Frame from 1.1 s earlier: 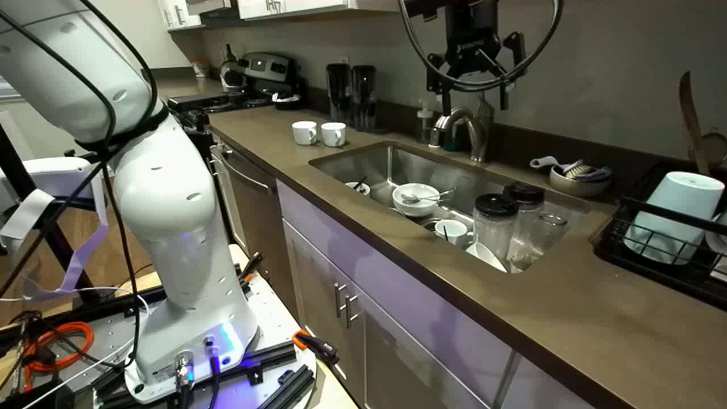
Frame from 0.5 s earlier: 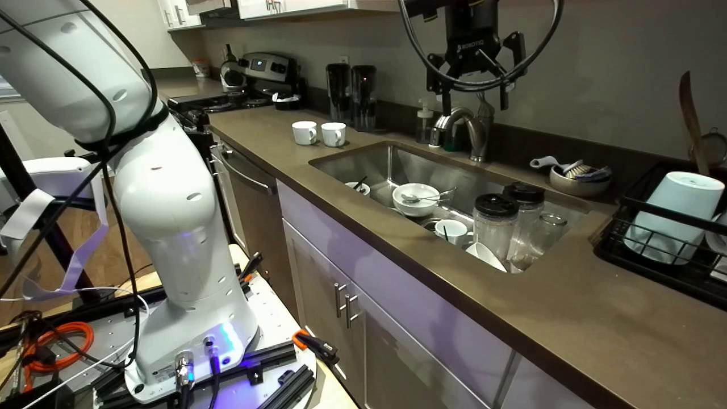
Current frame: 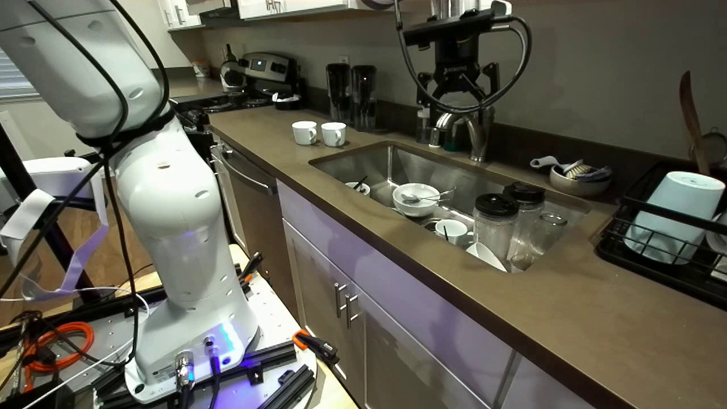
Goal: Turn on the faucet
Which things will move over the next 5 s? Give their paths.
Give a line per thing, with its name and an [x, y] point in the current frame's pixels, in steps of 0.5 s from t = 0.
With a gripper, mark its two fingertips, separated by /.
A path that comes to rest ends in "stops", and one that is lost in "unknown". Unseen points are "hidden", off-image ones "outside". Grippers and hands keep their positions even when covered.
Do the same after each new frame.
black robot gripper: [433, 120]/[484, 120] [450, 130]/[495, 127] [458, 137]/[495, 140] [458, 134]/[495, 137] [456, 117]/[491, 121] [454, 102]/[489, 107] [459, 99]/[491, 104] [469, 103]/[496, 108] [473, 105]/[498, 110] [477, 105]/[493, 108] [480, 106]/[489, 107]

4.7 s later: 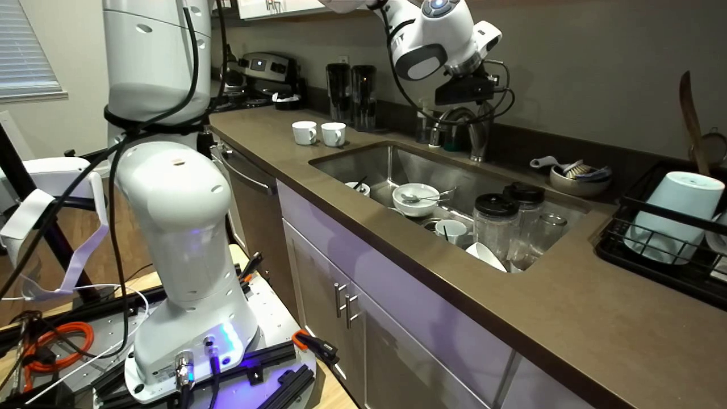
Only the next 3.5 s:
black robot gripper: [479, 106]/[490, 108] [481, 105]/[489, 106] [482, 99]/[490, 100] [482, 94]/[490, 95] [483, 88]/[491, 90] [473, 94]/[488, 99] [453, 113]/[474, 120] [440, 125]/[465, 133]

